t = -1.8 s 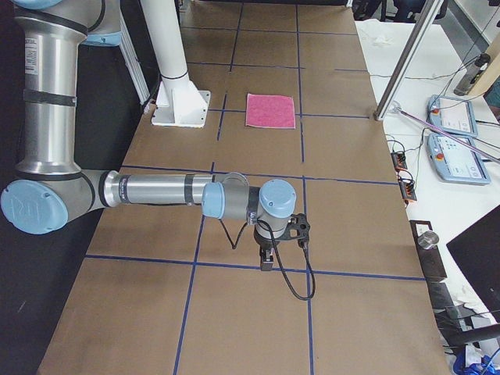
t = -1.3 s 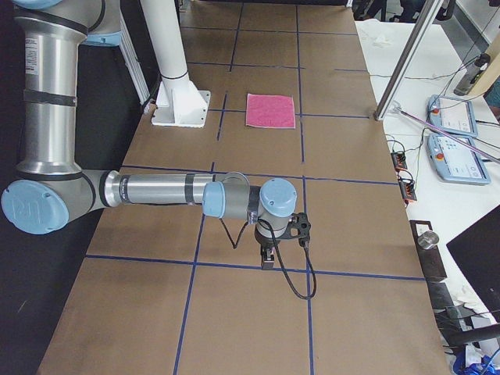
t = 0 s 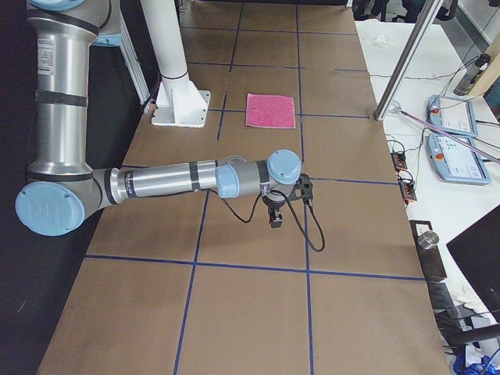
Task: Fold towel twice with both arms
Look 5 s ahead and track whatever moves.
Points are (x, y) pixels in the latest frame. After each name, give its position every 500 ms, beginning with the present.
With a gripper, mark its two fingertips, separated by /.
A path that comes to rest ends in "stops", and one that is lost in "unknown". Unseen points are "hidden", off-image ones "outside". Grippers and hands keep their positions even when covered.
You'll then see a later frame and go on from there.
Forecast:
robot's left gripper: outside outside/(273, 4) (276, 5)/(273, 9) (272, 19)/(272, 24) (268, 45)/(270, 52) (262, 56)/(266, 64) (260, 61)/(264, 69) (260, 62)/(264, 70) (253, 69)/(258, 77) (241, 82)/(246, 90) (243, 90)/(248, 97)
robot's right gripper: (268, 198)/(272, 223) (269, 162)/(270, 183) (264, 126)/(262, 143) (255, 112)/(250, 127) (254, 111)/(248, 124) (251, 117)/(245, 129) (250, 119)/(244, 129) (246, 124)/(246, 124) stops

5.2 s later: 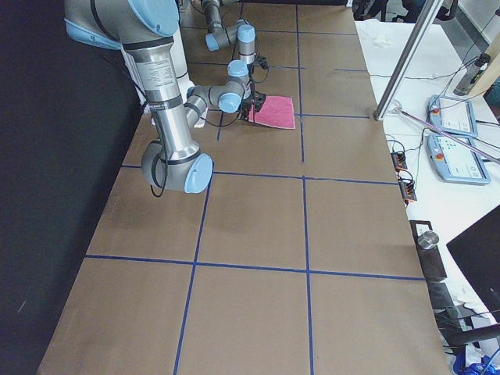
robot's left gripper: (244, 91)/(248, 98) (245, 93)/(247, 98) (245, 95)/(247, 99) (246, 97)/(246, 97) (246, 96)/(246, 96) (246, 92)/(246, 92) (253, 92)/(253, 92) (270, 95)/(270, 95) (278, 96)/(278, 96) (281, 96)/(281, 96) (282, 98)/(283, 98)
robot's right gripper: (247, 120)/(247, 120) (246, 120)/(246, 120) (246, 120)/(246, 120) (246, 120)/(246, 121) (243, 119)/(243, 119) (237, 117)/(237, 117) (250, 119)/(250, 119) (267, 122)/(267, 123) (276, 126)/(276, 126) (277, 128)/(277, 128) (279, 126)/(276, 130)

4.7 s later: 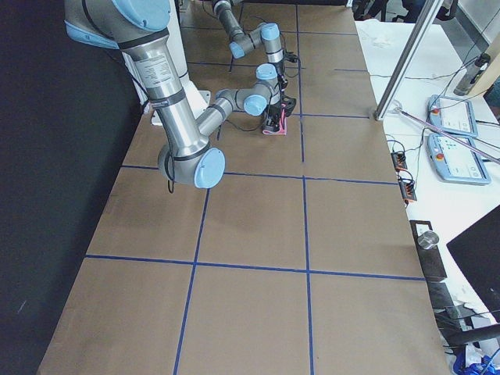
robot's left gripper: (281, 97)/(281, 97) (280, 97)/(284, 99) (273, 93)/(279, 96) (263, 97)/(269, 100) (262, 98)/(269, 102) (264, 99)/(269, 102) (268, 100)/(268, 100) (274, 95)/(274, 95) (284, 89)/(284, 89) (277, 100)/(277, 100) (272, 107)/(272, 107)
robot's right gripper: (277, 128)/(277, 129) (281, 123)/(277, 130) (283, 116)/(278, 125) (281, 114)/(275, 123) (281, 114)/(275, 124) (280, 113)/(275, 123) (280, 114)/(274, 124) (280, 115)/(274, 125) (284, 114)/(277, 124) stops

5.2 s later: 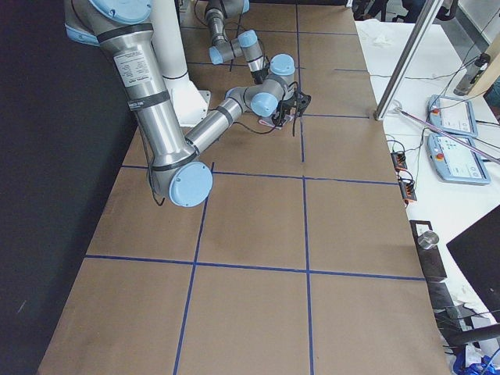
robot's left gripper: (271, 108)/(271, 108) (265, 113)/(266, 115) (265, 105)/(267, 109) (274, 84)/(276, 88) (283, 58)/(283, 63) (285, 28)/(282, 33) (283, 2)/(278, 8) outside/(270, 0) outside stops
robot's right gripper: (287, 115)/(280, 126) (288, 115)/(280, 126) (290, 115)/(282, 126) (299, 126)/(290, 144) (297, 159)/(292, 179) (286, 190)/(287, 213) (272, 218)/(277, 244) (260, 234)/(264, 261) (259, 232)/(263, 258) (262, 232)/(267, 259) (263, 233)/(267, 260)

